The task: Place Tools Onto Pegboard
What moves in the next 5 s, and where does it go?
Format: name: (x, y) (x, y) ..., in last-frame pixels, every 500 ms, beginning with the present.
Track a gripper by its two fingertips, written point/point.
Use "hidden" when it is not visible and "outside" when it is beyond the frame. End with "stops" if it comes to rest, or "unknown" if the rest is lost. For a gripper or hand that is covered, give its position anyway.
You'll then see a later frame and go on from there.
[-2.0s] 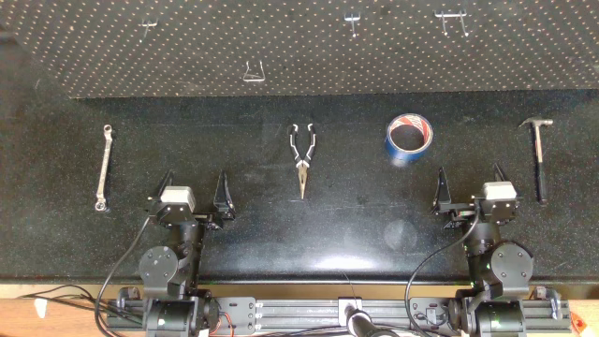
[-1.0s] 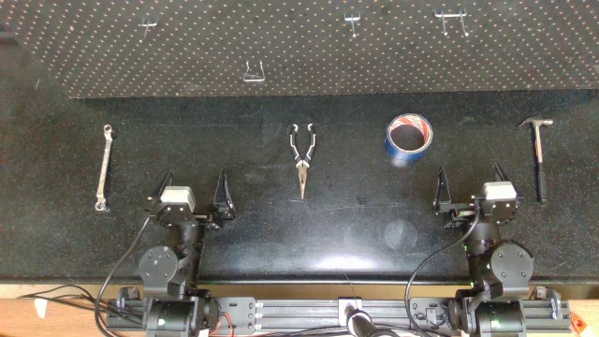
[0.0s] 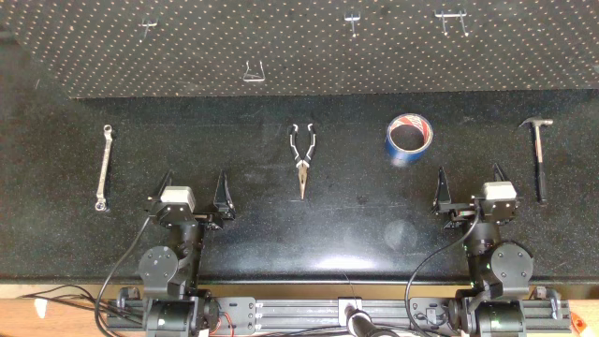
silver ring wrench: (104, 168) (104, 168) (104, 168) (104, 168) (104, 168) (104, 168) (104, 168) (104, 168) (99, 166) (94, 165) (67, 119)
left gripper: (170, 169)/(224, 169) (150, 145)/(206, 140) (109, 183)/(161, 178) (89, 215)/(138, 211) (80, 216)/(120, 211) (84, 192)/(117, 189) (95, 176)/(119, 174) (101, 174)/(108, 174) (95, 173)/(102, 173) (90, 172)/(97, 172) (65, 127)/(74, 125)

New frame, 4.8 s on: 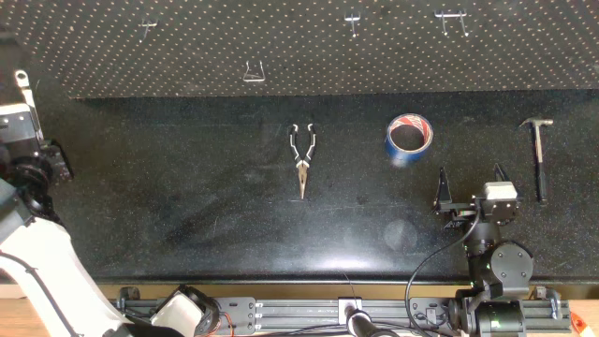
silver ring wrench: (36, 127) (113, 106) (147, 97) (146, 96) (144, 95) (146, 94) (153, 94) (149, 91) (150, 89) (159, 70) (165, 56)
left gripper: (35, 136)/(43, 134) (111, 114)/(120, 112) (143, 106)/(152, 105) (143, 105)/(151, 103) (142, 104)/(150, 102) (143, 102)/(152, 101) (151, 101)/(159, 99) (146, 98)/(154, 96) (148, 97)/(156, 95) (136, 102)/(169, 98) (126, 128)/(180, 120)

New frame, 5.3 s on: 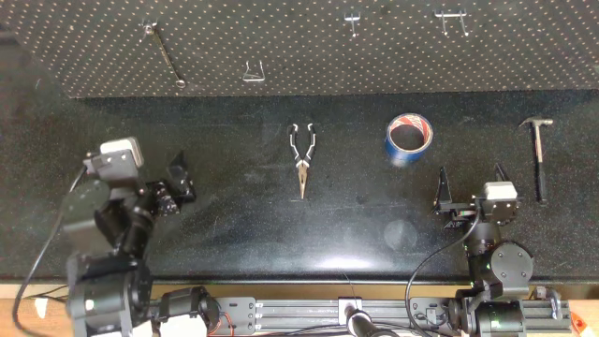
black and white pliers: (302, 157) (302, 157) (302, 157) (302, 157) (302, 157) (302, 157) (304, 157) (299, 158) (274, 163) (227, 81) (232, 56)
left gripper: (124, 159)/(183, 150) (251, 138)/(297, 147) (271, 142)/(318, 140) (282, 146)/(327, 145) (284, 147)/(326, 144) (286, 148)/(326, 145) (295, 147)/(315, 147) (289, 147)/(310, 147) (262, 150)/(285, 148) (213, 65)/(240, 62) (218, 39)/(244, 36)

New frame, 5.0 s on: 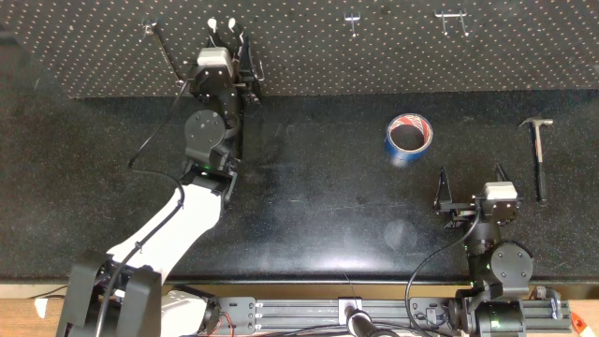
black and white pliers: (232, 56) (240, 45) (254, 68) stops
left gripper: (218, 39)/(244, 36) (226, 30)/(253, 26) (226, 33)/(278, 32) (171, 66)/(228, 62) (159, 156)/(216, 155) (168, 167)/(222, 167) stops
right gripper: (442, 166)/(496, 163) (442, 166)/(496, 163) (442, 166)/(496, 163) (442, 166)/(496, 163) (442, 166)/(496, 163) (442, 166)/(496, 163) (441, 166)/(495, 163) (395, 149)/(446, 142) (378, 157)/(428, 150) (372, 157)/(418, 148) (385, 153)/(400, 149)

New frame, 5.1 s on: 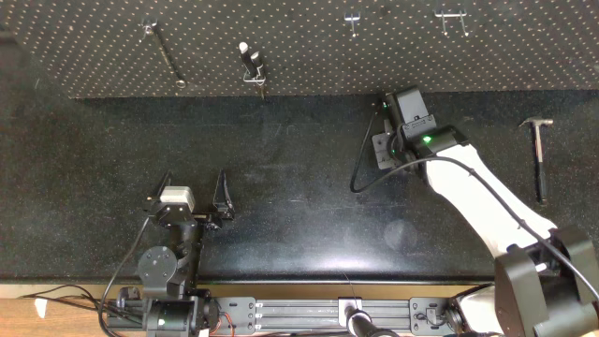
blue tape roll: hidden (377, 56) (360, 43) (354, 40) stops
right gripper: (388, 152)/(396, 150) (356, 73)/(363, 70) (341, 62)/(348, 58) (365, 80)/(387, 74) (399, 104)/(440, 96) (451, 142)/(501, 137) (504, 177)/(546, 177) (516, 175)/(550, 174) (527, 173)/(546, 172) (532, 173)/(543, 171) (534, 168)/(542, 168)

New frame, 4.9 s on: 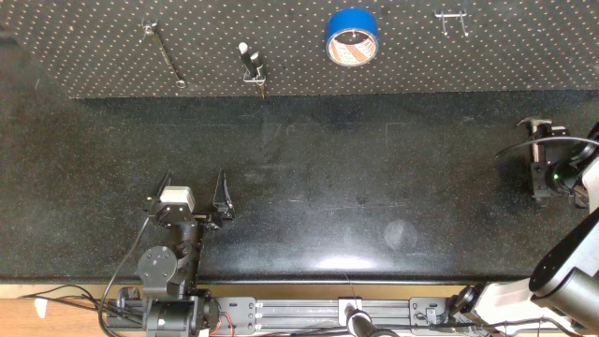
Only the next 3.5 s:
small claw hammer: (536, 158) (537, 137) (478, 44) (457, 46) (449, 44) stops
right gripper: (533, 172)/(542, 171) (534, 154)/(543, 153) (475, 64)/(484, 61) (454, 65)/(464, 62) (441, 102)/(487, 90) (428, 153)/(481, 145) (430, 169)/(483, 162) (433, 168)/(486, 162)

